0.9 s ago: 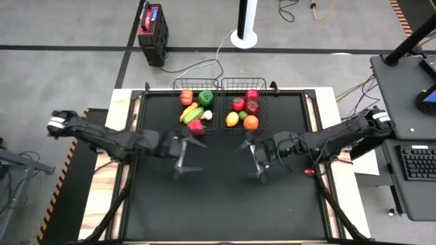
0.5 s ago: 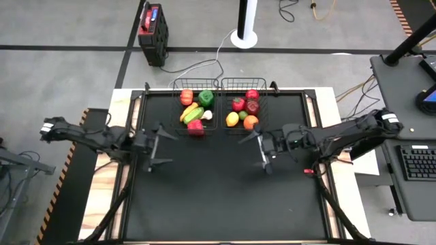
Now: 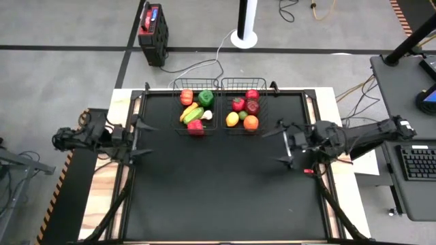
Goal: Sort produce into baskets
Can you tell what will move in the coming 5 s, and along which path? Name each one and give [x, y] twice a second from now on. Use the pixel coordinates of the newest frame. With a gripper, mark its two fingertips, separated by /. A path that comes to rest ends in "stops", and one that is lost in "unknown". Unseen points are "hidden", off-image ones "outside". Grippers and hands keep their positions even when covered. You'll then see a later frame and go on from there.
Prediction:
left gripper: [159, 129]/[153, 150] [163, 131]/[158, 152] [167, 134]/[164, 154] [170, 136]/[167, 155] stops
right gripper: [262, 136]/[270, 159] [283, 135]/[286, 157] stops

